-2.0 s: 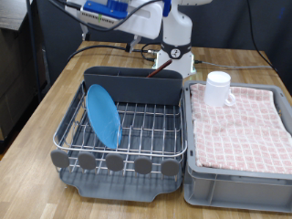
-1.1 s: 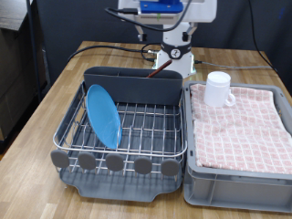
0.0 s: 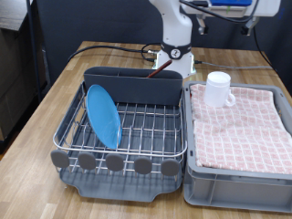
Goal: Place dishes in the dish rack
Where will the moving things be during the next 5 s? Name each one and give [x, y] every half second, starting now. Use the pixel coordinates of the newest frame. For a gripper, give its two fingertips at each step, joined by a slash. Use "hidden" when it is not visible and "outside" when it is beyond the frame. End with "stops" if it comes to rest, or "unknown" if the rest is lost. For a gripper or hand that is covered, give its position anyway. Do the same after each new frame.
gripper: [205, 33]/[240, 35] [238, 26]/[271, 28] [241, 31]/[271, 32] [235, 49]/[260, 47] [236, 53]/[260, 50] [238, 67]/[261, 62] [237, 81]/[259, 75] [233, 93]/[253, 85] [226, 100]/[244, 92] [222, 103]/[239, 94] [226, 101]/[232, 98]

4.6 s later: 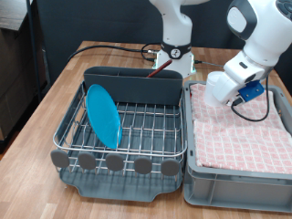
white mug: [218, 89] [219, 88] [222, 83] [226, 75] [223, 72] [219, 71] [206, 77] [194, 82] [186, 90] [181, 98] [176, 112]
gripper: [223, 103]/[237, 95] [228, 100]/[230, 98] [231, 94]/[233, 93] [238, 84]/[240, 84] [233, 80]/[235, 80] [229, 77]/[232, 77] [205, 81]/[208, 82] [202, 89]/[205, 89] [192, 100]/[195, 100] [189, 108]/[192, 108] [190, 113]/[193, 114]

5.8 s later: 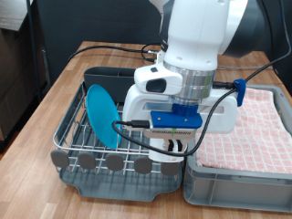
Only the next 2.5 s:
white mug: [167, 141] [168, 156] [169, 172] [170, 180] stops
gripper: [171, 150]/[175, 150] [169, 168]/[173, 168] [172, 181]/[176, 181] [165, 183]/[187, 181] [158, 173]/[197, 170] [157, 158]/[199, 155]

